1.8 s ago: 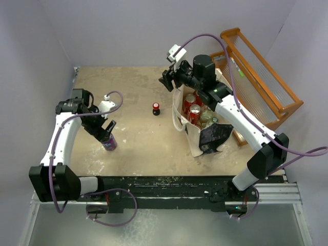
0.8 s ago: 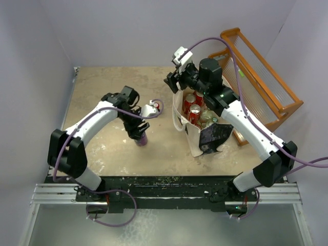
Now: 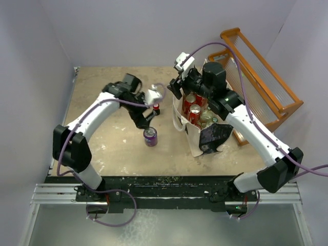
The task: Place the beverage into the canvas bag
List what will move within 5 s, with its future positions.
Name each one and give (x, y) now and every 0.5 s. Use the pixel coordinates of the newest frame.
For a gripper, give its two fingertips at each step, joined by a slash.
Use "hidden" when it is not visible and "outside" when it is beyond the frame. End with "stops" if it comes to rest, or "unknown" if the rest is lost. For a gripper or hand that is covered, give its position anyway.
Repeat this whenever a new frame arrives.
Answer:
purple soda can: (150, 137) (150, 137) (150, 137) (150, 138) (151, 138) (149, 130) (146, 107) (176, 93) (202, 105) (210, 127) (209, 124)
robot's left gripper: (142, 115)/(148, 128) (95, 99)/(109, 100) (91, 101)/(106, 101) (90, 102)/(105, 101) (89, 102)/(104, 100) (92, 99)/(106, 98) (105, 89)/(118, 91) (143, 84)/(152, 92) (171, 96)/(176, 102) (178, 97)/(181, 101) (181, 97)/(183, 100)
robot's right gripper: (167, 86)/(177, 73) (155, 110)/(157, 93) (155, 136)/(151, 119) (152, 142)/(147, 127) (151, 142)/(147, 129) (149, 141)/(146, 129) (141, 114)/(141, 101) (180, 84)/(188, 68) (201, 110)/(209, 97) (212, 130)/(219, 117) (212, 128)/(220, 115)

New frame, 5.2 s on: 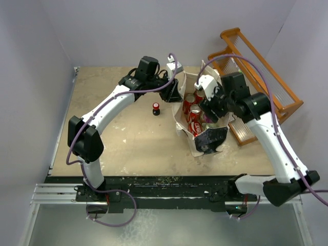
purple soda can: (207, 117) (207, 96) (204, 101) (204, 103) (204, 105) stops
robot's left gripper: (181, 97)/(183, 100) (181, 98)/(183, 101) (181, 98)/(183, 101) (181, 99)/(183, 102) (180, 98)/(182, 101) (180, 99)/(182, 101) (180, 99)/(182, 101) (181, 99)/(182, 101) (181, 98)/(183, 100) (189, 83)/(190, 85) (156, 49)/(167, 58)
robot's right gripper: (207, 114)/(216, 102) (204, 93)/(214, 84) (203, 99)/(212, 90) (203, 102)/(211, 93) (201, 103)/(209, 94) (199, 104)/(207, 95) (199, 105)/(208, 95) (200, 106)/(210, 95) (205, 95)/(215, 84) (213, 74)/(231, 63) (234, 43)/(261, 39)

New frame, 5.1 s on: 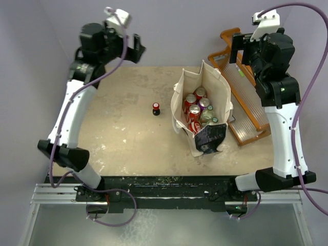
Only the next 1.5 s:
robot's left gripper: (129, 39)/(146, 49) (102, 61)/(122, 72) (97, 78)/(117, 86) (87, 76)/(109, 84)
robot's right gripper: (234, 46)/(261, 43) (243, 66)/(271, 62) (248, 88)/(276, 87) (260, 87)/(290, 87)

